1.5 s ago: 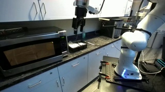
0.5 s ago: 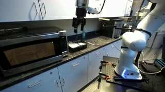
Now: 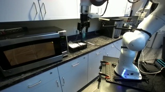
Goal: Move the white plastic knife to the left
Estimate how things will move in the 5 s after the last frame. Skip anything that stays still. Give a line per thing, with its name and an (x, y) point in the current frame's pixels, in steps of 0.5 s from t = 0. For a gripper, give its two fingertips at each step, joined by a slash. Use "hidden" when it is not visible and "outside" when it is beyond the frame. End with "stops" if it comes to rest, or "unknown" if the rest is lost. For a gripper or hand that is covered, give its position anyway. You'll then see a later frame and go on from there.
gripper: (86, 33)/(81, 35) (89, 34)/(85, 36) (90, 34)/(86, 37) (94, 34)/(90, 36) (99, 35)/(95, 36) (99, 35)/(94, 36) (101, 36)/(97, 37) (104, 36)/(100, 38) (104, 37)/(101, 38) (104, 38)/(101, 39) (102, 40)/(99, 41)

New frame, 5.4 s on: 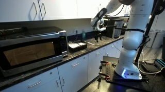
gripper: (101, 40)/(98, 42) (99, 43)/(95, 44) (97, 43)/(94, 45) (97, 43)/(94, 45) (96, 43)/(93, 45) (97, 43)/(94, 44) (99, 43)/(95, 44) (99, 42)/(95, 43) (98, 42)/(95, 43) (97, 42)/(94, 44) (96, 42)/(93, 44)

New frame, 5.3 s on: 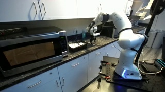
white plastic knife: (91, 44) (91, 44) (91, 44) (91, 44) (90, 44) (88, 44) (88, 44) (87, 44) stops
gripper: (95, 42)/(92, 44) (94, 43)/(92, 44) (93, 44)/(93, 44) (93, 44)/(92, 44) (92, 44)/(91, 45) (90, 44)/(90, 45) (90, 44)/(89, 44) (88, 44)/(88, 44) (88, 44)/(88, 45) (89, 44)/(88, 45) (90, 43)/(87, 44)

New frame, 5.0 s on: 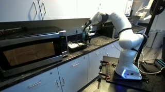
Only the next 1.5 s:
gripper: (90, 43)/(87, 44) (89, 42)/(86, 43) (88, 40)/(85, 42) (86, 40)/(83, 41)

